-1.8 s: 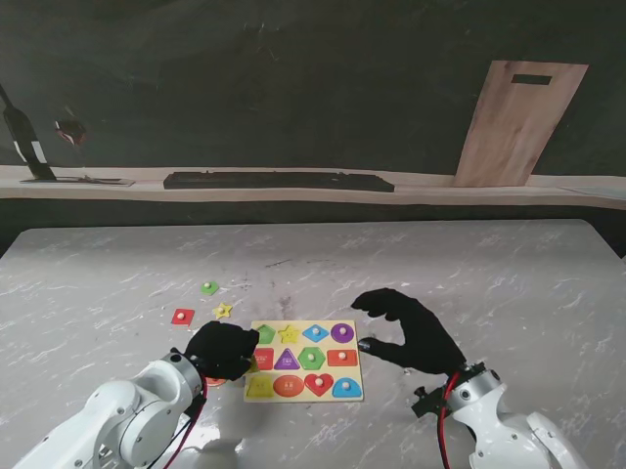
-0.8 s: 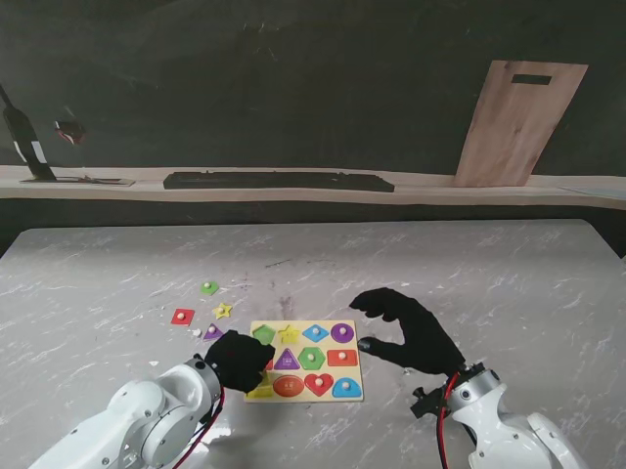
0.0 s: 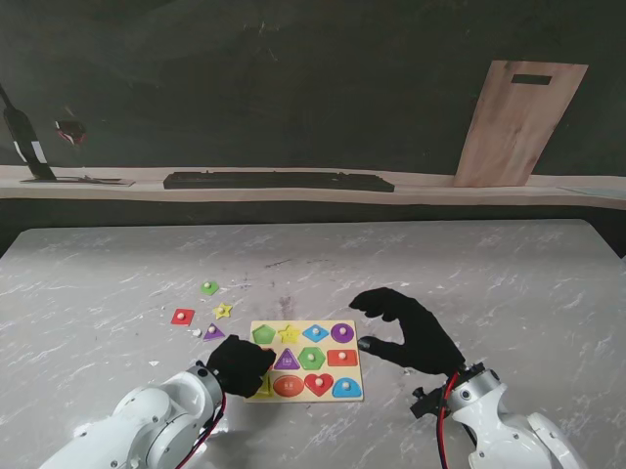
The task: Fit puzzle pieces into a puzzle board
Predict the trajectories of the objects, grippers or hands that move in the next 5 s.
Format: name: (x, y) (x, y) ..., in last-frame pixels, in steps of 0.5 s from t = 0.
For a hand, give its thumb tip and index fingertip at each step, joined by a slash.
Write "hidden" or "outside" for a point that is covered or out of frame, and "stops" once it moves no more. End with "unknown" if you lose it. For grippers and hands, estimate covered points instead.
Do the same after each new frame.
left hand: (259, 383)/(268, 368) (261, 384)/(268, 370) (261, 385)/(267, 371) (262, 386)/(267, 372) (264, 387)/(267, 372) (264, 387)/(267, 372) (264, 388)/(267, 372) (267, 391)/(268, 370) (269, 393)/(267, 366) (269, 384)/(262, 356) (244, 367)/(232, 337)

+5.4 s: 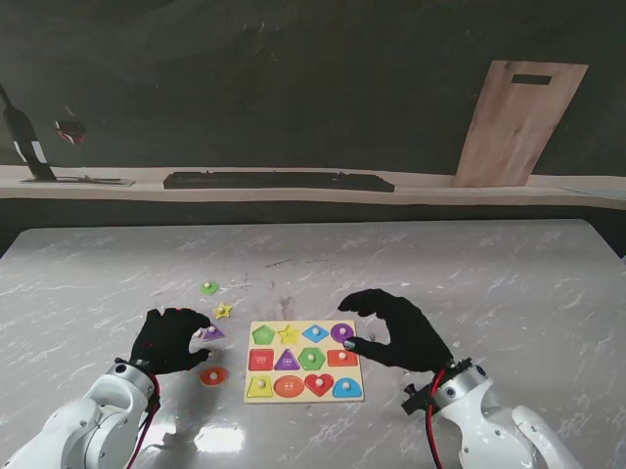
red square piece: (183, 317) (183, 317) (183, 317) (183, 317) (182, 318) (182, 319) (183, 320) (193, 323) (220, 328) (247, 334) (258, 346)
left hand: (208, 353)/(208, 324) (184, 326)/(188, 305) (180, 317)/(184, 300) (180, 319)/(185, 304) (181, 319)/(186, 307) (181, 320)/(185, 308) (182, 322)/(185, 309) (192, 325)/(196, 312) (219, 330)/(224, 317) (247, 336)/(253, 322) (258, 347)/(265, 333)
right hand: (344, 343)/(338, 308) (340, 346)/(337, 311) (338, 344)/(336, 311) (339, 343)/(337, 309) (339, 341)/(337, 308) (340, 340)/(339, 307) (341, 339)/(340, 307) (343, 339)/(342, 306) (348, 339)/(345, 305) (353, 338)/(349, 304) (357, 335)/(351, 302)

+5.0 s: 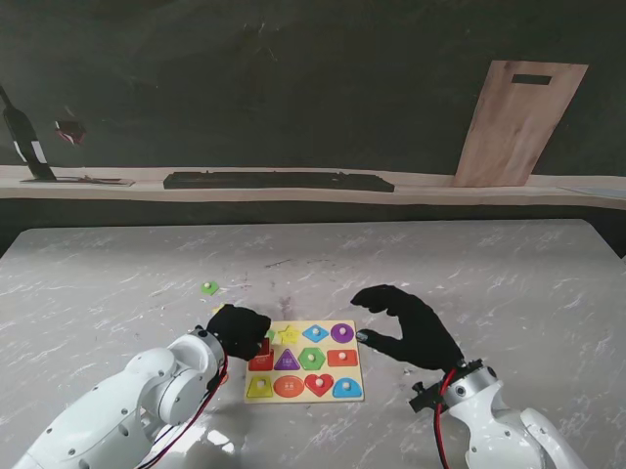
red square piece: (258, 347) (261, 355) (261, 358) stops
left hand: (258, 348)/(265, 333) (261, 357)/(268, 342) (260, 360)/(268, 345) (260, 361)/(268, 347) (260, 362)/(268, 348) (261, 363)/(268, 349) (265, 366)/(269, 343) (268, 351)/(266, 325) (255, 318)/(252, 298) (229, 289)/(230, 273) (216, 284)/(219, 270)
right hand: (357, 335)/(351, 302) (357, 335)/(352, 301) (357, 334)/(352, 301) (357, 334)/(352, 301) (357, 333)/(352, 301) (357, 333)/(352, 300) (357, 333)/(352, 300) (356, 333)/(351, 300) (354, 330)/(349, 299) (357, 322)/(353, 293) (360, 315)/(356, 289)

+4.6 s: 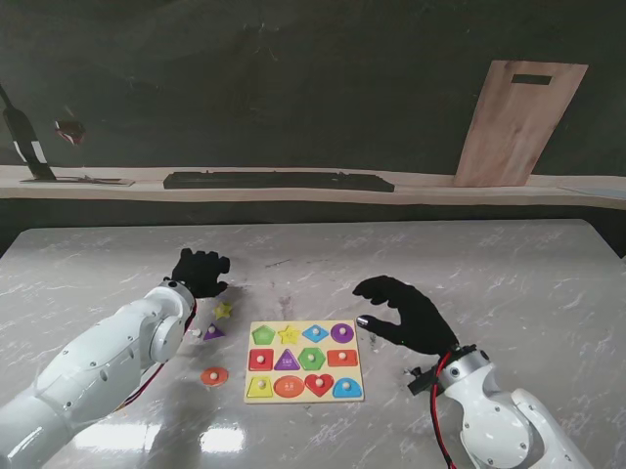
green pentagon piece: hidden (209, 288) (210, 288) (210, 289) (209, 292) (211, 292) (228, 294) (249, 311) (261, 325) hidden hidden
left hand: (226, 285)/(227, 270) (214, 283)/(218, 270) (209, 288)/(214, 275) (208, 291)/(213, 278) (209, 292)/(214, 280) (211, 293)/(217, 280) (230, 294)/(234, 281) (251, 311)/(255, 297) (263, 328)/(268, 313) (264, 332)/(268, 317) (266, 336)/(268, 320)
right hand: (357, 320)/(353, 292) (360, 315)/(357, 288) (362, 312)/(360, 286) stops

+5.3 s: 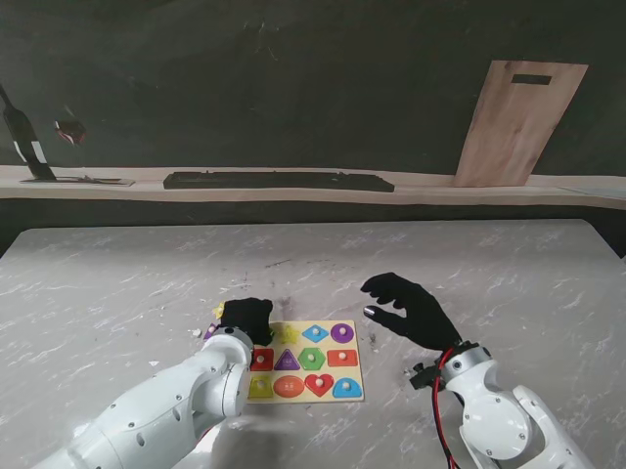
left hand: (267, 338)/(268, 322) (268, 338)/(268, 323) (269, 338)/(268, 323) (270, 339)/(269, 323) (273, 336)/(267, 319) (274, 327)/(261, 305) (256, 308)/(248, 285) (228, 308)/(228, 288) (223, 313)/(225, 296) stops

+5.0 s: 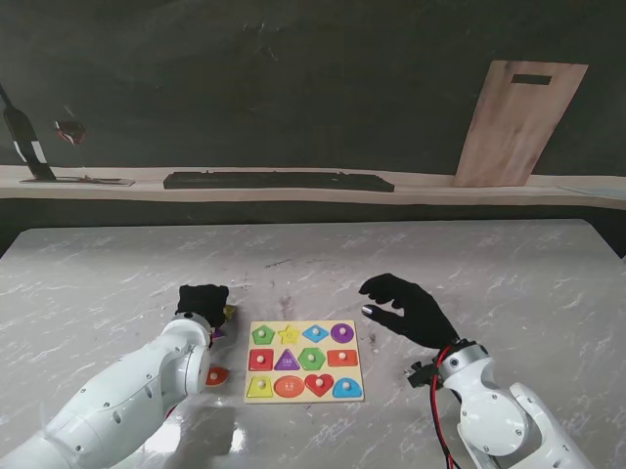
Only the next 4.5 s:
yellow star piece: (226, 312) (227, 312) (227, 311) (227, 311) (227, 310) (232, 309) (259, 316) (282, 324) (289, 329) (291, 332)
left hand: (224, 317)/(226, 300) (226, 317)/(226, 301) (227, 315)/(226, 300) (228, 314)/(226, 300) (228, 315)/(227, 299) (235, 314)/(233, 298) (261, 319)/(261, 302) (283, 326)/(285, 311) (289, 330)/(291, 315) (290, 334)/(295, 319)

